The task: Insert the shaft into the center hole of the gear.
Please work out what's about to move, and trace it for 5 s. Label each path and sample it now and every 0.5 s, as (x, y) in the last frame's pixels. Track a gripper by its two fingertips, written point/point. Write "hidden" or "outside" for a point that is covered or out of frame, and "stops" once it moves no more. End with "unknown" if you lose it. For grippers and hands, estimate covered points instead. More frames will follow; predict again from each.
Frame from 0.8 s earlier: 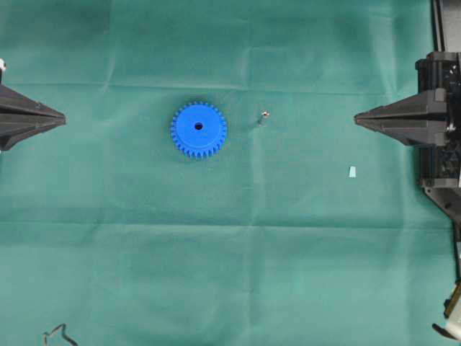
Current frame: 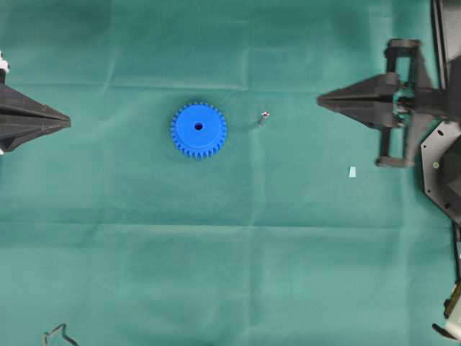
small metal shaft: (264, 118) (264, 118) (264, 118) (264, 118) (263, 115) (258, 109) (247, 109) (225, 110) (196, 114) (194, 121) (194, 118)
robot's right gripper: (325, 104)/(325, 102) (268, 126)/(276, 81) (256, 127)/(266, 92) (257, 124)/(265, 96) (260, 115)/(263, 107) (261, 106)/(263, 98) (267, 104)/(269, 96) (212, 116)/(214, 108) (193, 118)/(195, 109) (190, 122)/(192, 114) (189, 119)/(191, 111)

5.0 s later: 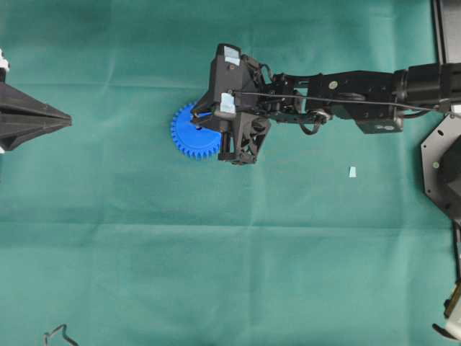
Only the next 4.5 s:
small metal shaft: (194, 118) (196, 118) (197, 120) (197, 121) (199, 124) (200, 125) hidden (200, 125) stops
robot's right gripper: (189, 119)/(191, 111) (191, 120)/(192, 111) (191, 122)/(193, 114) (190, 121)/(192, 113) (192, 125)/(194, 118) (192, 127)/(194, 119) (179, 128)/(188, 89) (219, 117)/(228, 73) (275, 118)/(282, 73) (281, 122)/(288, 77)

